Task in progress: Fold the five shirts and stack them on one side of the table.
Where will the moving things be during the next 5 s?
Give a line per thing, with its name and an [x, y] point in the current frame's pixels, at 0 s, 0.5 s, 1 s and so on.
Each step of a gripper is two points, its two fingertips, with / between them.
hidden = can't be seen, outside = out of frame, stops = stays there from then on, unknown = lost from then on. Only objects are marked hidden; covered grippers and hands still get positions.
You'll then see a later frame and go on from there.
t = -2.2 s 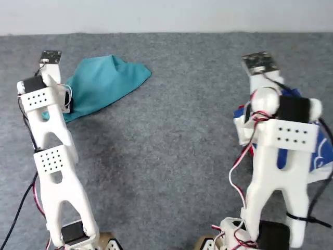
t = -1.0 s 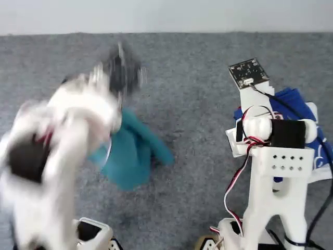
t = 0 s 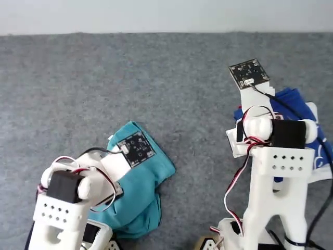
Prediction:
teal T-shirt: [126, 183] [126, 183] [126, 183] [126, 183] [126, 183] [126, 183] [124, 181] [109, 173] [81, 165] [80, 167] [79, 168]
left gripper: [102, 182]/[120, 197] [108, 186]/[120, 204] [106, 188]/[115, 200] [88, 166]/[99, 178] [88, 162]/[103, 177] [100, 175]/[118, 190] [98, 168]/[104, 171] [70, 143]/[75, 146] [46, 134]/[58, 137] [58, 126]/[82, 127] [37, 113]/[62, 109]
right gripper: [246, 132]/[262, 128] [246, 132]/[262, 128] [246, 132]/[262, 128] [246, 132]/[262, 128] [246, 132]/[262, 128] [246, 132]/[262, 128] [246, 132]/[262, 128] [245, 132]/[262, 128] [243, 134]/[259, 129] [205, 150]/[220, 142] [145, 176]/[154, 165]

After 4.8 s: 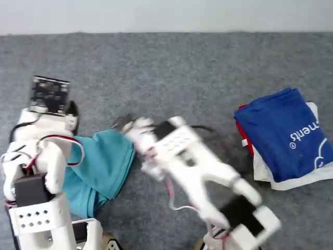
teal T-shirt: [79, 168] [79, 168] [79, 168] [75, 169] [78, 160] [98, 155] [122, 152] [146, 149] stops
left gripper: [45, 107]/[73, 103] [24, 121]/[46, 117] [4, 135]/[18, 130] [0, 138]/[12, 133] [0, 138]/[12, 133] [23, 145]/[35, 147] [51, 155]/[63, 165] [79, 164]/[91, 182] [95, 190]/[106, 208] [101, 196]/[107, 204] [101, 191]/[105, 194]
right gripper: [155, 172]/[165, 159] [130, 183]/[138, 173] [104, 194]/[111, 186] [113, 168]/[117, 164] [146, 125]/[150, 122] [177, 117]/[183, 114] [206, 118]/[214, 116] [236, 119]/[246, 118] [236, 118]/[247, 117] [236, 118]/[247, 117] [233, 120]/[243, 118]

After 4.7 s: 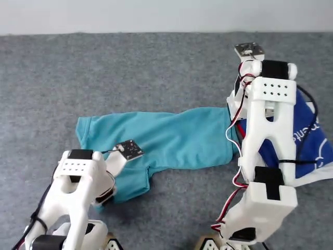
teal T-shirt: [146, 149] [148, 145] [150, 141] [153, 140] [156, 140] [155, 143] [149, 149] stops
left gripper: [103, 199]/[107, 202] [99, 185]/[104, 189] [93, 169]/[98, 172] [95, 161]/[100, 164] [100, 155]/[104, 159] [108, 167]/[112, 171] [111, 184]/[117, 193] [104, 181]/[113, 195] [105, 191]/[113, 204] [107, 196]/[113, 204] [106, 193]/[111, 206]
right gripper: [236, 118]/[247, 117] [231, 120]/[241, 119] stops

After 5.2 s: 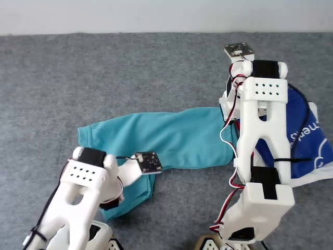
left gripper: [105, 192]/[110, 209] [107, 198]/[113, 213] [111, 199]/[116, 209] [115, 201]/[119, 206] [110, 191]/[114, 195] [98, 175]/[102, 178] [87, 154]/[91, 157] [80, 132]/[84, 135] [84, 143]/[89, 146] [87, 149]/[91, 153] [88, 153]/[92, 157]
right gripper: [231, 121]/[239, 119] [231, 121]/[239, 119] [231, 121]/[239, 119] [231, 121]/[239, 119] [231, 121]/[239, 119] [231, 121]/[239, 119] [225, 125]/[236, 123] [205, 143]/[221, 137] [208, 167]/[224, 157] [208, 176]/[224, 166] [208, 165]/[220, 160]

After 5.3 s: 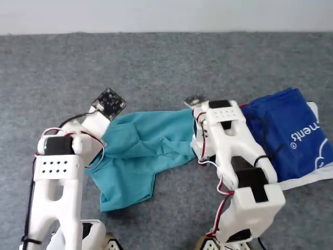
left gripper: [89, 157]/[93, 161] [84, 156]/[92, 162] [74, 141]/[90, 151] [74, 133]/[92, 142] [80, 133]/[96, 141] [85, 135]/[99, 141] [82, 141]/[97, 149] [80, 148]/[96, 157] [82, 154]/[97, 163] [92, 160]/[103, 167] [102, 166]/[109, 170]
right gripper: [211, 159]/[217, 157] [211, 142]/[216, 140] [212, 136]/[217, 134] [212, 136]/[217, 134] [212, 136]/[217, 134] [212, 136]/[218, 134] [213, 132]/[219, 130] [214, 129]/[220, 127] stops

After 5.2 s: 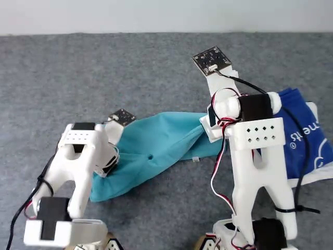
teal T-shirt: [147, 151] [143, 148] [139, 145] [127, 122] [121, 119] [116, 120] [131, 115] [134, 115] [134, 130] [133, 141] [133, 145]
left gripper: [106, 169]/[111, 172] [94, 150]/[99, 153] [82, 132]/[87, 135] [30, 76]/[39, 80] [16, 65]/[26, 70] [12, 66]/[23, 71] [45, 47]/[55, 51] [46, 42]/[53, 45] [64, 79]/[70, 82] [75, 110]/[81, 114] [75, 124]/[81, 128]
right gripper: [215, 127]/[221, 124] [216, 123]/[222, 121] [217, 119]/[223, 117] [237, 90]/[256, 86] [245, 87]/[265, 82] [249, 90]/[268, 86] [241, 75]/[250, 73] [221, 57]/[227, 56] [208, 82]/[213, 80] [202, 101]/[207, 99] [205, 107]/[210, 105]

